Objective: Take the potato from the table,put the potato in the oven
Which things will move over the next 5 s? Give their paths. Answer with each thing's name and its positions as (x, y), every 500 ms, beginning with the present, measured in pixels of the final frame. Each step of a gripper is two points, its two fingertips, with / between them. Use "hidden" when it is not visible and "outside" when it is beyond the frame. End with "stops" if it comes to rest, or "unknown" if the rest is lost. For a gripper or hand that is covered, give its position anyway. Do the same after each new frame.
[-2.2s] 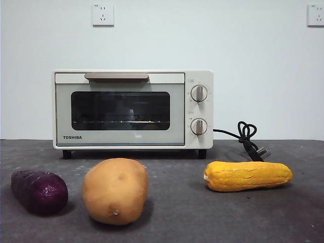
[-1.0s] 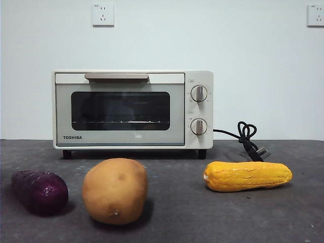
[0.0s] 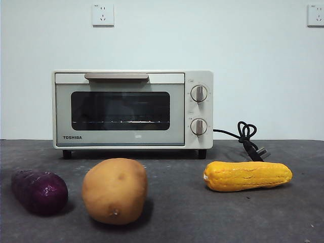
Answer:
potato: (115, 191) (115, 191) (115, 191) (115, 191) (115, 191) (115, 191) (115, 191) (118, 191) (136, 144) (155, 89) (147, 100)
oven door with glass window: (120, 109) (120, 109) (119, 109) (116, 117) (107, 148) (107, 153) stops
left gripper: outside (85, 37)/(87, 35) (106, 73)/(108, 71) (109, 76)/(111, 74) (93, 64)/(96, 62) outside outside outside outside outside outside
right gripper: outside outside outside outside outside (235, 37)/(258, 54) (126, 97)/(192, 131) (86, 178)/(159, 191) (107, 141)/(163, 153) (136, 83)/(171, 97) (131, 95)/(161, 108)

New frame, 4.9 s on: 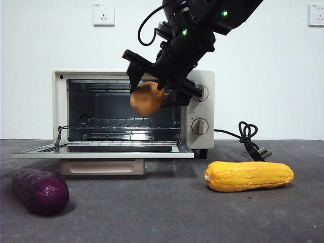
potato: (147, 98) (146, 110) (144, 111) (141, 112) (141, 112) (141, 112) (141, 112) (141, 110) (143, 105) (143, 109) (143, 109)
oven door with glass window: (107, 153) (107, 153) (107, 153) (107, 153) (107, 153) (107, 153) (107, 153) (108, 146) (115, 114) (120, 109) (120, 109)
left gripper: outside outside outside outside outside (26, 103)/(29, 100) (29, 171)/(31, 168) (43, 161)/(45, 158) (56, 133)/(57, 130) (67, 83)/(68, 81) (56, 19)/(58, 17)
right gripper: (131, 93)/(161, 106) (130, 105)/(159, 117) (134, 88)/(168, 103) (146, 55)/(185, 74) (166, 17)/(210, 38) outside outside outside outside outside outside

